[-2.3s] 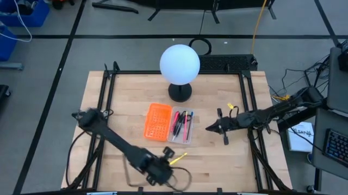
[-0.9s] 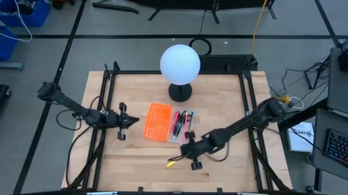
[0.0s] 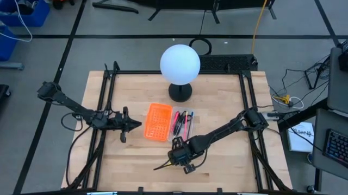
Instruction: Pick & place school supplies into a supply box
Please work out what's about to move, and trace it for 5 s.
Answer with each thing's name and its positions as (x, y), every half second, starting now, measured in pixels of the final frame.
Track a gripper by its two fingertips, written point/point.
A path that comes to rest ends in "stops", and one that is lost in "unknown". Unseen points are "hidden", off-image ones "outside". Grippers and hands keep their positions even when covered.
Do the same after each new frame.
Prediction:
yellow pen: (177, 160) (177, 160) hidden hidden hidden hidden hidden (179, 120) (181, 120) stops
robot's right gripper: (179, 161)/(177, 157) (179, 165)/(176, 159) (178, 164)/(174, 158) (182, 163)/(180, 160) (182, 164)/(182, 163) (170, 143)/(170, 142) (172, 118)/(173, 118) (177, 116)/(178, 116) (179, 115)/(179, 115) (182, 115)/(183, 115) (182, 116)/(183, 116)

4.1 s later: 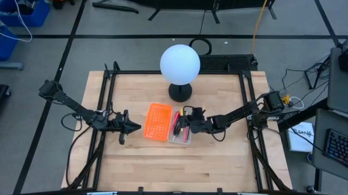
robot's left gripper: (141, 127)/(141, 128) (141, 126)/(141, 128) (141, 126)/(141, 128) (141, 127)/(141, 128) (141, 126)/(141, 127) (138, 125)/(138, 125) (136, 113)/(136, 113) (130, 112)/(130, 112) (132, 114)/(132, 114) (135, 120)/(135, 120) (135, 123)/(135, 123)
robot's right gripper: (180, 115)/(180, 115) (182, 115)/(183, 115) (182, 116)/(183, 116) (181, 116)/(184, 116) (177, 121)/(179, 117) (202, 114)/(202, 114) (213, 110)/(213, 110) (216, 110)/(216, 110) (217, 113)/(217, 113) stops

